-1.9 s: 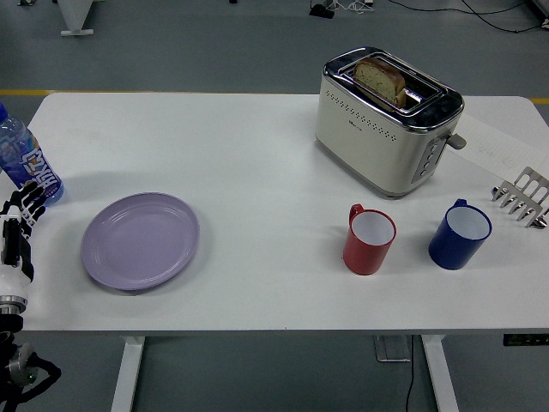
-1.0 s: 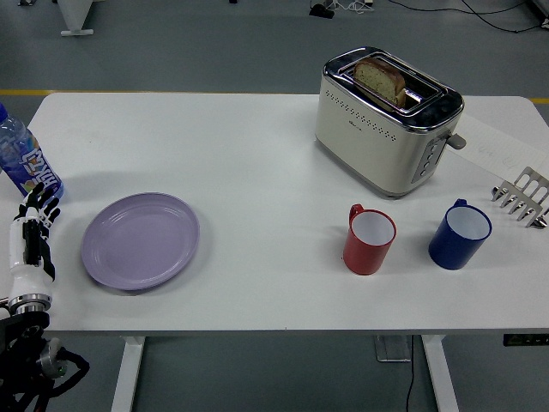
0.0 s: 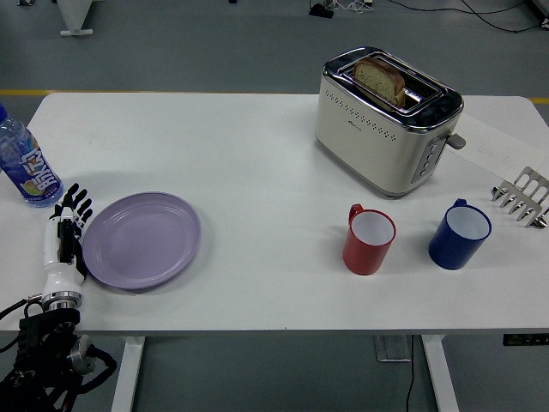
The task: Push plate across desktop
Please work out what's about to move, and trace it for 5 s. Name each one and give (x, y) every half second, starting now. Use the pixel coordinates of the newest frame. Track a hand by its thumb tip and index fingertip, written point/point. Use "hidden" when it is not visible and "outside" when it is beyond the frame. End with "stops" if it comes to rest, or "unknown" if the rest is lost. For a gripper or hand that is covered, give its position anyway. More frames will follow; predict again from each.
purple plate: (142, 240) (149, 238) (156, 235) (170, 230) (180, 228) (190, 228) (198, 229) (208, 232) (222, 238) (242, 245) (254, 251)
black and white robot hand: (69, 196)/(77, 184) (81, 196)/(91, 185) (91, 195)/(100, 184) (105, 187)/(114, 175) (113, 184)/(123, 172) (121, 183)/(133, 170) (132, 186)/(144, 174) (144, 192)/(157, 180) (160, 198)/(174, 185) (180, 199)/(196, 185) (195, 203)/(211, 189)

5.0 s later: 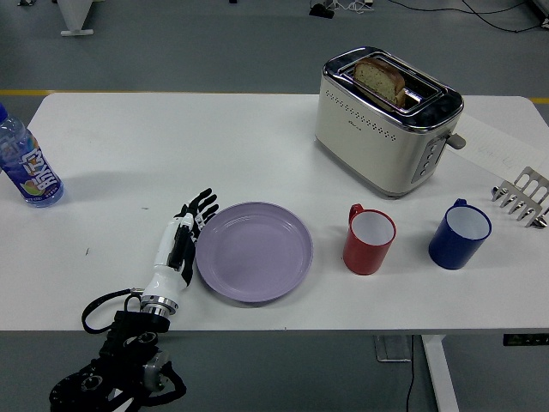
purple plate: (254, 251) (261, 255) stops
black and white robot hand: (195, 203)/(211, 189) (202, 203)/(220, 191) (189, 194)/(206, 181) (170, 184)/(189, 174) (136, 179)/(163, 175) (81, 170)/(111, 169) (50, 164)/(81, 163) (15, 159)/(49, 157) (20, 164)/(52, 163) (38, 172)/(70, 173) (41, 173)/(73, 173)

